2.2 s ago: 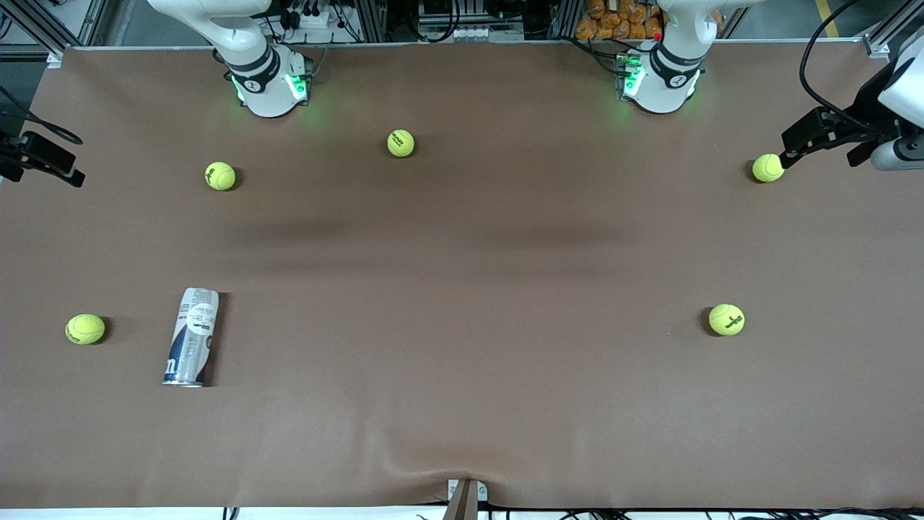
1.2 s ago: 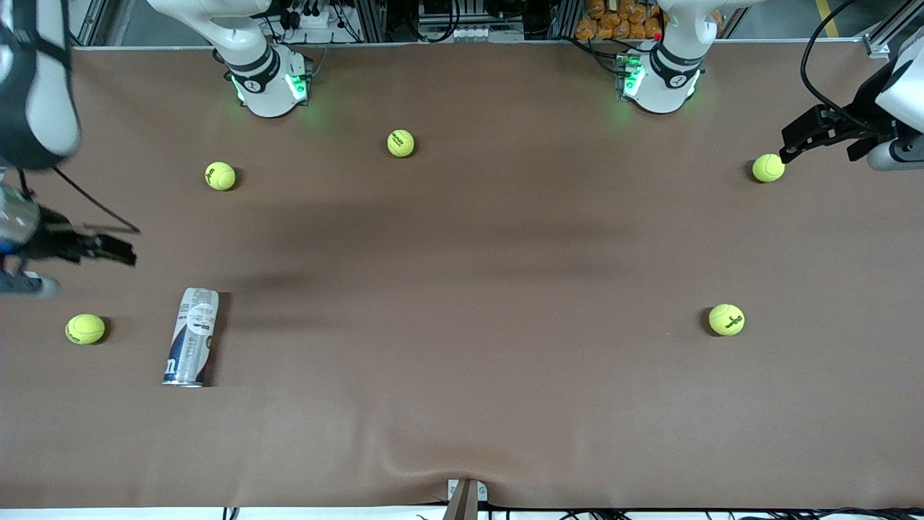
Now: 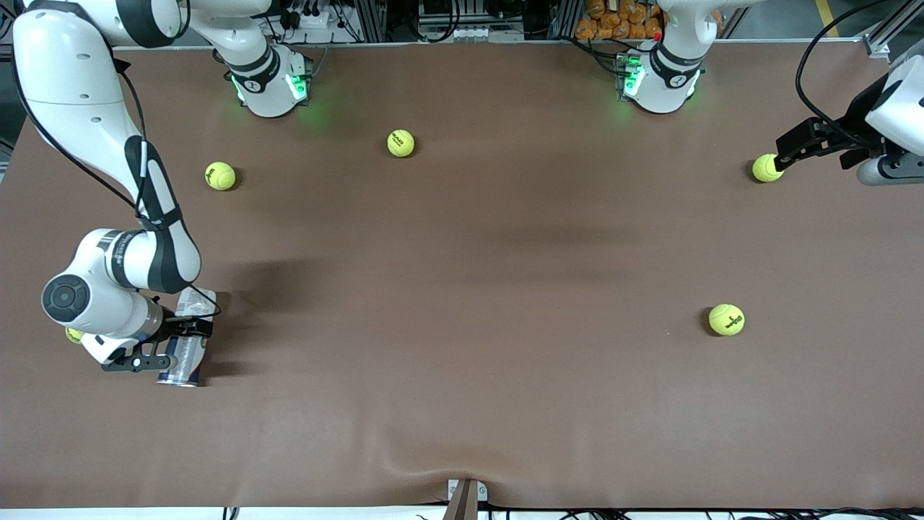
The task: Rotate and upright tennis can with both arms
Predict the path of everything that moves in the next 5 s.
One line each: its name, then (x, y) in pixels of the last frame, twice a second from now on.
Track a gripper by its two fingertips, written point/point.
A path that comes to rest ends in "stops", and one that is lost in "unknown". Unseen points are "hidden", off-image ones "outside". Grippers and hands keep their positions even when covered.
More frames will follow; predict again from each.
white and blue tennis ball can: (188, 337) (189, 338) (188, 343) (209, 350) (324, 336) (393, 307) (403, 293) (402, 296) (391, 314) (378, 336) (377, 338)
robot's left gripper: (778, 167)/(839, 164) (778, 167)/(839, 164) (778, 168)/(839, 165) (777, 171)/(838, 168) (777, 171)/(837, 168) (776, 172)/(836, 169) (774, 174)/(834, 171) (773, 174)/(833, 171) (753, 194)/(810, 193) (635, 266)/(675, 268) (526, 319)/(561, 317)
robot's right gripper: (167, 335)/(206, 333) (174, 332)/(212, 330) (177, 339)/(208, 335) (189, 356)/(222, 341) (341, 336)/(361, 301) (410, 302)/(417, 265) (399, 309)/(407, 271) (394, 310)/(406, 273) (329, 337)/(358, 303) (224, 348)/(269, 323) (151, 315)/(203, 298)

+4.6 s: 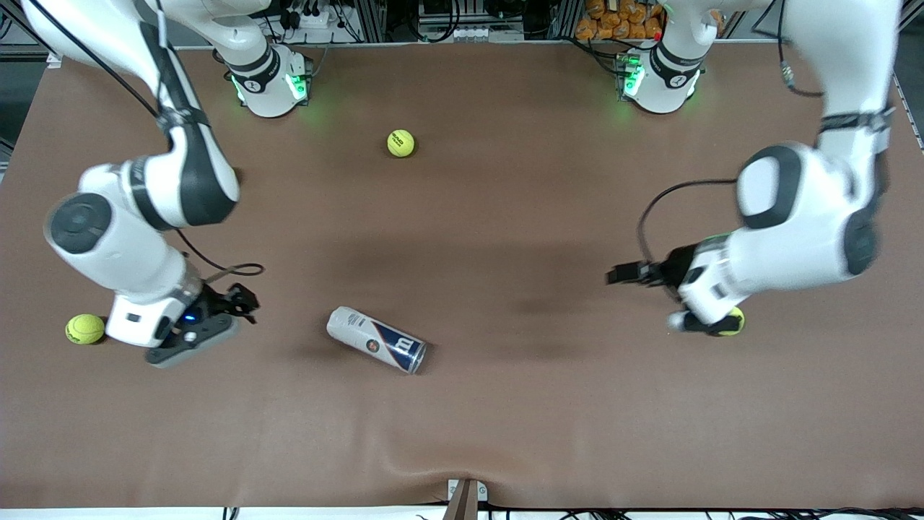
white and blue tennis ball can: (375, 339) (377, 337) (387, 319) (391, 310) (390, 308) (387, 308) (385, 311) (397, 309) (418, 303) (445, 291) (467, 278)
robot's left gripper: (606, 281)/(644, 283) (504, 330)/(537, 327) (457, 347)/(485, 339) (424, 336)/(451, 329) (410, 322)/(434, 317) (406, 317)/(421, 314) (406, 315)/(408, 315) (406, 324)/(408, 324) (421, 320)/(423, 319) (450, 283)/(452, 283) (458, 275)/(461, 275)
robot's right gripper: (202, 343)/(249, 320) (139, 310)/(192, 294) (106, 263)/(160, 261) (85, 234)/(142, 234) (80, 224)/(136, 225) (77, 198)/(131, 201) (92, 175)/(148, 177) (86, 172)/(142, 174) (70, 168)/(126, 171) (48, 154)/(105, 158) (51, 154)/(108, 158)

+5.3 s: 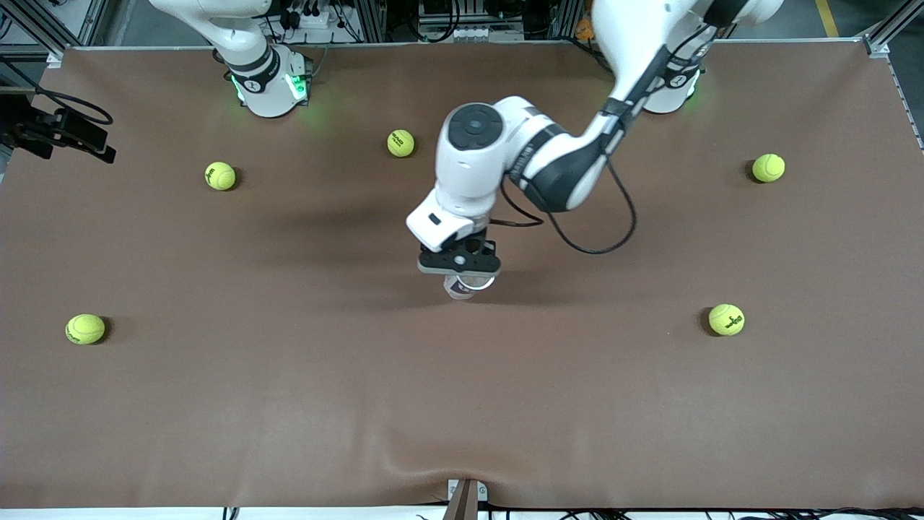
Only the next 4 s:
robot's left gripper: (451, 270)/(454, 270) (437, 263)/(440, 263) (430, 270)/(441, 271) (406, 261)/(449, 267) (471, 263)/(527, 262) (663, 258)/(725, 244) (773, 235)/(838, 224) (812, 200)/(874, 187) (798, 181)/(858, 169)

